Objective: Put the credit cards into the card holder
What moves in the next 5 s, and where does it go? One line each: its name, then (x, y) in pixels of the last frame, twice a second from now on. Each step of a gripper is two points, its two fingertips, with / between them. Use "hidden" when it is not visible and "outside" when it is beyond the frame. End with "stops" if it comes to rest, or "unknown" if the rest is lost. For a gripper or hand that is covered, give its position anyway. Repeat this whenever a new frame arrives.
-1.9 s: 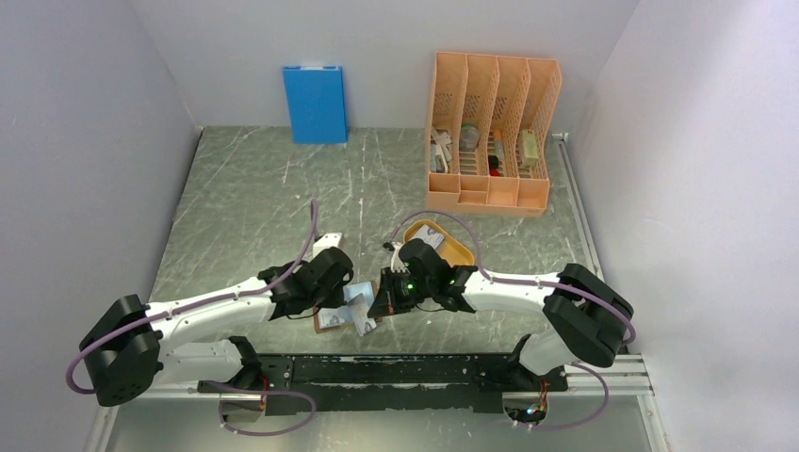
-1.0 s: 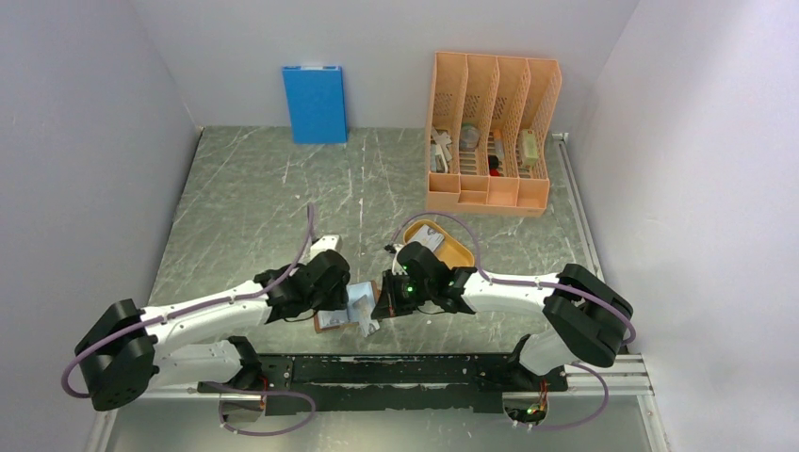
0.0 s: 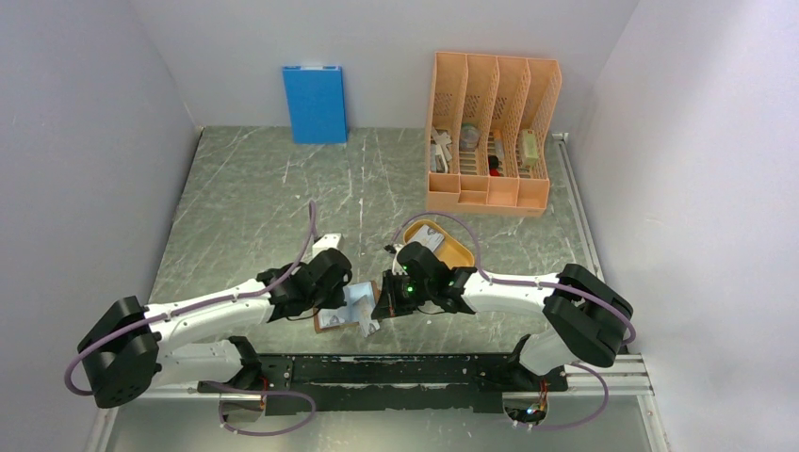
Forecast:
silver credit card: (366, 318) (367, 318) (363, 318) (359, 317) (351, 315) (350, 312) (351, 313) (351, 313) (349, 312) (345, 310) (342, 308)
robot's left gripper: (343, 296)/(343, 296) (339, 301)/(340, 301) (324, 299)/(328, 299) (310, 301)/(324, 300) (301, 309)/(314, 306) stops
robot's right gripper: (373, 316)/(373, 316) (374, 317)/(374, 317) (372, 315)/(373, 315) (364, 316)/(365, 316) (357, 317)/(357, 317) (356, 310)/(356, 310) (359, 314)/(359, 314) (360, 316)/(360, 316) (357, 314)/(357, 314) (354, 310)/(354, 310) (352, 305)/(353, 305)

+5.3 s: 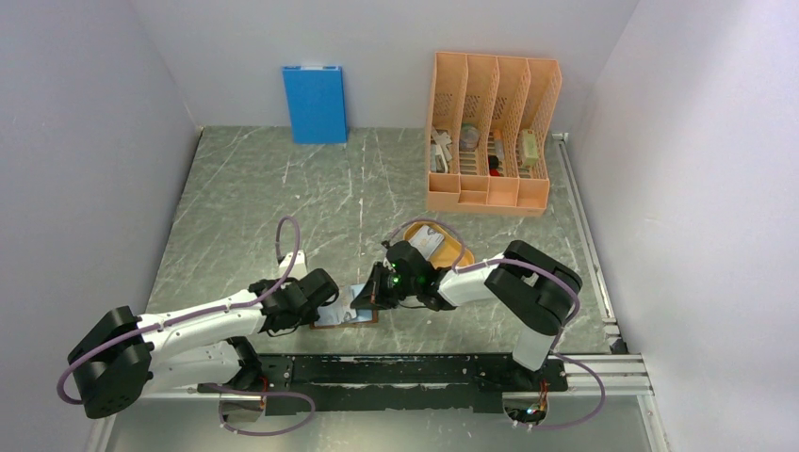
robot's left gripper: (300, 313)/(311, 311) (301, 313)/(311, 311) (301, 313)/(311, 311) (303, 313)/(312, 311) (306, 312)/(315, 310) (307, 311)/(316, 309) (295, 300)/(329, 292) (301, 271)/(338, 270) (317, 279)/(351, 283) (316, 286)/(349, 288) (316, 289)/(349, 291)
robot's right gripper: (353, 305)/(353, 305) (354, 303)/(354, 303) (348, 305)/(348, 305) (345, 308)/(351, 310) (338, 307)/(346, 308) (333, 311)/(344, 312) (333, 294)/(361, 294) (399, 239)/(430, 245) (429, 254)/(452, 270) (431, 246)/(447, 262) (429, 245)/(441, 256)

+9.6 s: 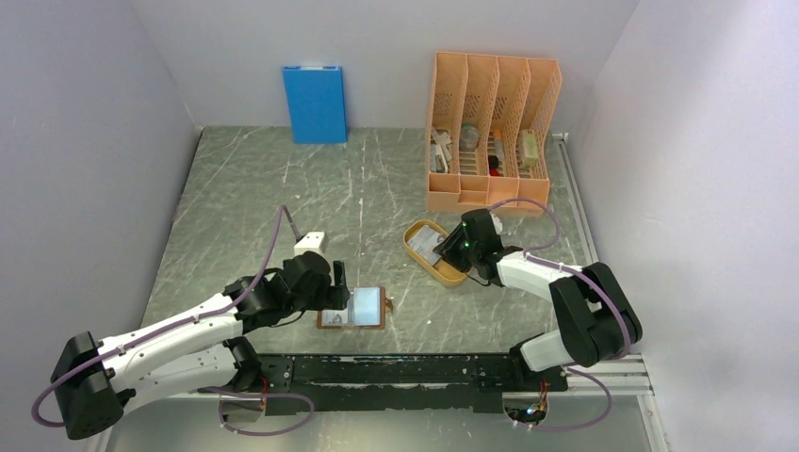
silver credit card: (426, 243) (426, 243) (426, 243) (425, 243) (423, 242) (423, 240) (422, 237) (414, 240) (409, 241) stops
robot's left gripper: (316, 292)/(348, 294) (316, 292)/(348, 294) (316, 293)/(348, 295) (316, 294)/(348, 296) (338, 269)/(371, 272) (376, 237)/(406, 240) (387, 231)/(409, 233) (393, 234)/(393, 234) (386, 240)/(387, 240) stops
robot's right gripper: (437, 250)/(444, 257) (439, 253)/(443, 257) (431, 248)/(442, 256) (427, 244)/(440, 253) (422, 239)/(435, 247) (418, 236)/(430, 242) (418, 236)/(427, 239) (423, 243)/(426, 244) (414, 241)/(429, 247) (408, 241)/(428, 250) (402, 238)/(417, 244)

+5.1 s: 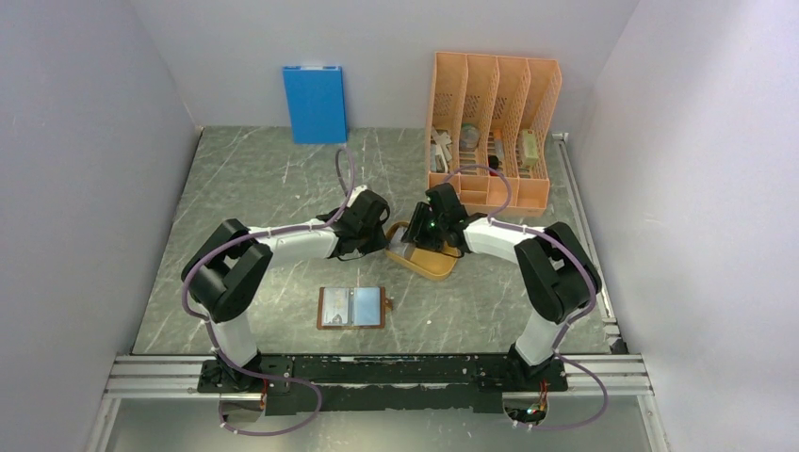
silver credit card: (403, 242) (407, 247) (411, 248) (415, 250) (422, 247) (408, 231) (410, 222) (411, 215) (411, 217) (398, 215) (381, 213)
robot's left gripper: (387, 246)/(387, 246) (385, 250)/(386, 249) (386, 250)/(386, 250) (385, 252)/(385, 252) (375, 255)/(394, 250) (341, 211)/(373, 201) (348, 214)/(371, 202) (382, 222)/(396, 211) (395, 216)/(398, 213) (388, 213)/(388, 212) (336, 196)/(336, 196)
robot's right gripper: (403, 239)/(417, 245) (413, 244)/(419, 247) (417, 246)/(427, 251) (424, 246)/(425, 247) (434, 241)/(434, 242) (411, 218)/(411, 218) (393, 223)/(393, 222) (400, 218)/(400, 218) (397, 222)/(397, 222) (376, 236)/(392, 214) (395, 211)/(423, 193)

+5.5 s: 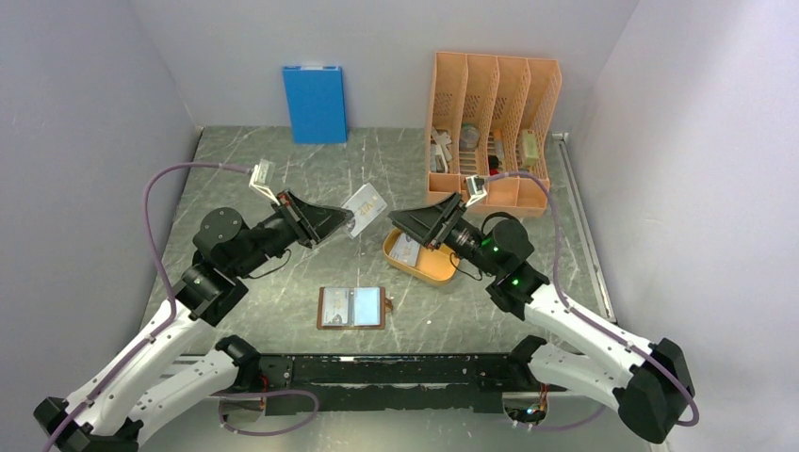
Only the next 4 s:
silver credit card: (363, 210) (367, 211) (371, 213) (380, 219) (379, 225) (377, 231) (375, 237) (376, 244) (378, 251)
robot's left gripper: (350, 211)/(350, 211) (355, 213)/(355, 213) (357, 215)/(358, 215) (363, 220)/(366, 223) (369, 226)/(369, 226) (368, 227)/(368, 227) (366, 228)/(366, 228) stops
robot's right gripper: (391, 212)/(394, 218) (379, 209)/(380, 215) (381, 210)/(381, 210) (390, 214)/(390, 214) (393, 225)/(393, 225) (391, 220)/(388, 218) (381, 223)/(381, 224) (384, 229)/(384, 229) (386, 240)/(386, 239)

